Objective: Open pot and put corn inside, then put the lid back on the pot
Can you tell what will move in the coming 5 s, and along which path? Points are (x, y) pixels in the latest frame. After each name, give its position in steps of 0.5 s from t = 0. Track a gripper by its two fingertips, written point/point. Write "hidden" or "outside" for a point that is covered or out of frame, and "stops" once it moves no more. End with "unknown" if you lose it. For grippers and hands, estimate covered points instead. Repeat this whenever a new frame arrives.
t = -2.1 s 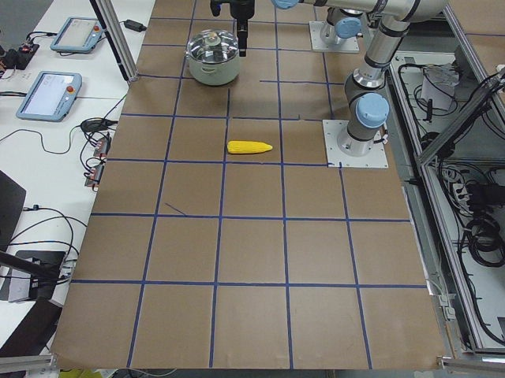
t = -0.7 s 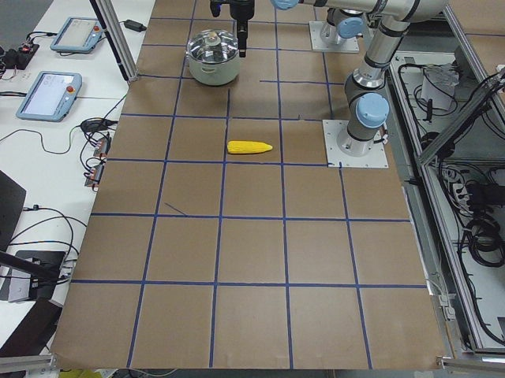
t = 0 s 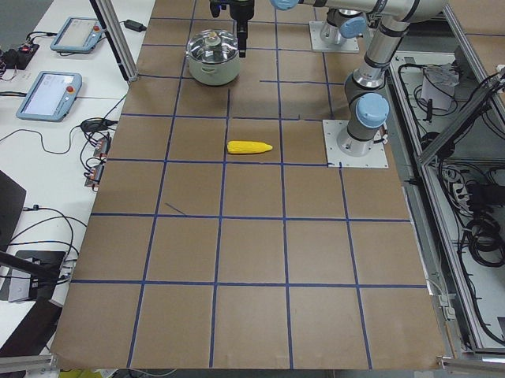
glass pot lid: (212, 45) (212, 45) (212, 45) (212, 45) (212, 45) (212, 45) (212, 44) (211, 40) (207, 21) (204, 4) hidden
robot's left gripper: (242, 58)/(243, 42) (242, 58)/(243, 43) (242, 58)/(243, 43) (243, 58)/(243, 43) (243, 58)/(243, 43) (243, 58)/(243, 43) (243, 58)/(243, 43) (243, 58)/(243, 43) (243, 58)/(243, 42) (242, 68)/(243, 52) (235, 116)/(238, 98)
robot's right gripper: (225, 9)/outside (223, 22)/(223, 10) (216, 32)/(216, 20) (211, 35)/(211, 24) (212, 41)/(211, 30) (216, 44)/(215, 33) (216, 43)/(215, 33) (214, 41)/(214, 34) (210, 27)/(210, 20) outside outside

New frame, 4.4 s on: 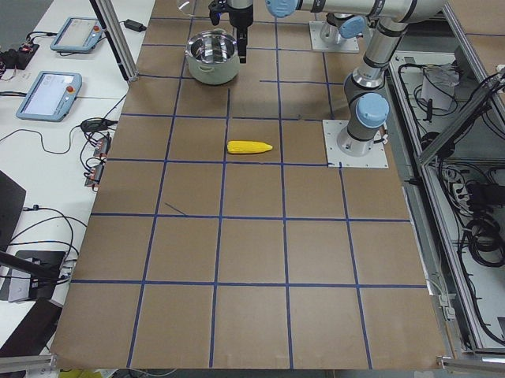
yellow corn cob: (249, 147) (249, 147) (249, 147) (249, 147) (246, 141) (234, 118) (223, 86) (215, 51) (210, 43) (211, 50) (211, 57)
robot's left gripper: (243, 63)/(244, 47) (235, 109)/(238, 92) (235, 145)/(239, 127) (239, 153)/(243, 137) (240, 151)/(242, 143) (227, 127)/(228, 122) (214, 78)/(214, 74) (205, 50)/(206, 46) (203, 44)/(204, 40) (203, 49)/(204, 45) (201, 54)/(204, 42)

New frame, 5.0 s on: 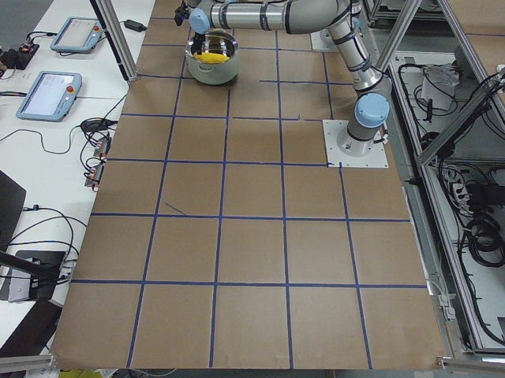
glass pot lid: hidden hidden hidden hidden hidden (229, 5) (221, 18) (213, 33) (209, 39) stops
robot's left gripper: (201, 54)/(204, 42) (199, 51)/(202, 38) (212, 68)/(214, 54) (235, 64)/(235, 48) (235, 56)/(237, 41) (235, 58)/(237, 42) (232, 57)/(235, 42) stops
robot's right gripper: outside outside outside outside outside (224, 3)/outside (217, 23)/(217, 16) (216, 29)/(215, 22) (211, 36)/(211, 29) stops

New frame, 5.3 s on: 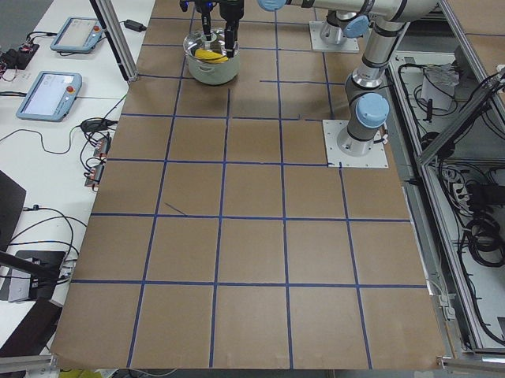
robot's right gripper: (211, 39)/(211, 33) (211, 41)/(211, 34) (211, 40)/(211, 34) (211, 40)/(211, 33) (212, 41)/(212, 34) (213, 41)/(213, 34) (214, 41)/(214, 35) (214, 41)/(214, 34) (213, 41)/(213, 29) (208, 30)/(210, 18) (212, 2)/outside

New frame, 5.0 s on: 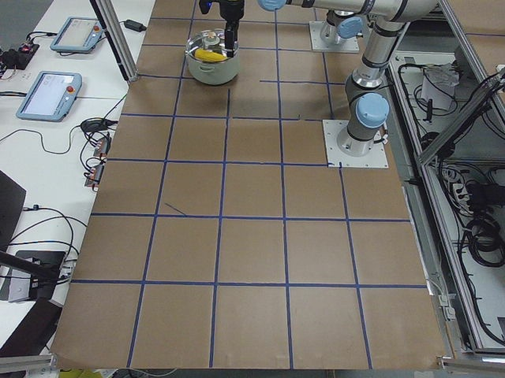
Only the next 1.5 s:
robot's right gripper: (212, 2)/outside outside outside outside

